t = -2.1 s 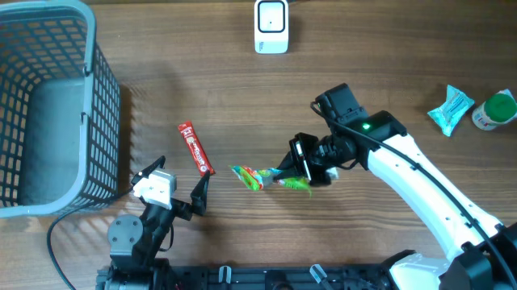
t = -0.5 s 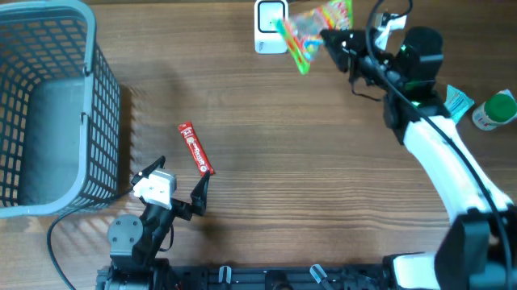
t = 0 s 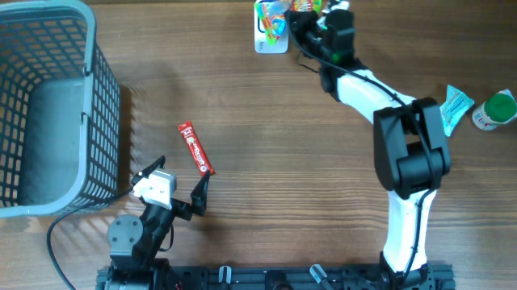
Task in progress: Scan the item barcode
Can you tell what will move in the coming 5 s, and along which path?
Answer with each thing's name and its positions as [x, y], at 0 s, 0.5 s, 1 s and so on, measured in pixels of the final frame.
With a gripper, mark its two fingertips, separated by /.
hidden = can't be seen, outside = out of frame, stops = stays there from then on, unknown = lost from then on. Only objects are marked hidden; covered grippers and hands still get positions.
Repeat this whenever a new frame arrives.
colourful green candy bag: [284, 12] [284, 16] [416, 74] [431, 79] [443, 83] stops
red coffee stick sachet: [196, 149] [196, 149] [196, 149] [196, 149] [196, 149] [196, 149] [196, 149] [203, 144] [218, 133] [256, 120] [277, 128]
robot's left gripper: [166, 157]/[207, 171] [166, 157]/[207, 171] [166, 158]/[207, 171] [166, 158]/[207, 171] [166, 158]/[207, 171] [132, 141]/[185, 155] [124, 154]/[178, 164] [124, 156]/[177, 165] [130, 160]/[181, 169] [162, 158]/[203, 169] [155, 152]/[196, 159]
robot's right gripper: [286, 14]/[286, 14] [294, 29]/[295, 29] [417, 58]/[418, 59] [443, 81]/[461, 101] [342, 74]/[371, 92] [248, 119]/[250, 118] [189, 149]/[189, 149] [183, 155]/[184, 155] [211, 137]/[211, 137] [256, 121]/[256, 121] [278, 128]/[279, 128]

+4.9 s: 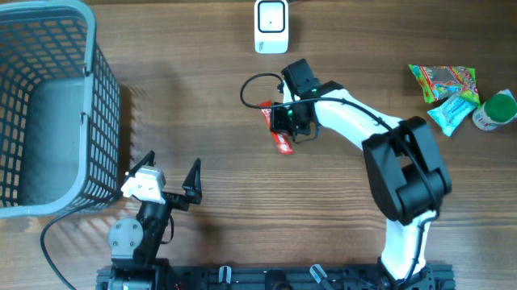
red coffee stick sachet: [276, 127] [279, 130] [279, 136] [274, 155] [261, 146] [249, 131] [248, 99] [258, 51] [264, 42] [324, 65] [414, 114]
robot's left gripper: [155, 152]/[196, 159] [161, 157]/[200, 162] [156, 143]/[198, 150] [164, 158]/[202, 164] stops
robot's right gripper: [272, 129]/[273, 129] [272, 121]/[307, 118] [281, 129]/[285, 128] [272, 156]/[273, 156] [249, 141]/[249, 141] [248, 140]/[249, 141] [243, 81]/[243, 81] [253, 26]/[254, 26] [260, 26]/[261, 27] [342, 62]/[342, 63] [417, 116]/[417, 116]

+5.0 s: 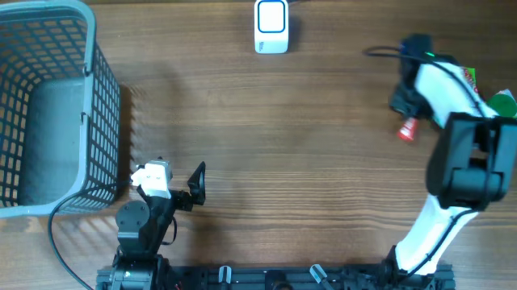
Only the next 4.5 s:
red coffee stick sachet: [414, 114] [427, 131] stops
robot's left gripper: [164, 158]/[202, 164] [164, 158]/[202, 164] [164, 158]/[202, 164] [164, 158]/[202, 164] [164, 158]/[202, 164] [164, 158]/[202, 164] [158, 157]/[198, 161] [143, 153]/[186, 155] stops
robot's right gripper: [417, 116]/[417, 116] [382, 58]/[424, 70] [428, 56]/[487, 68] [459, 134]/outside [392, 139]/[438, 138] [375, 147]/[416, 148] stops

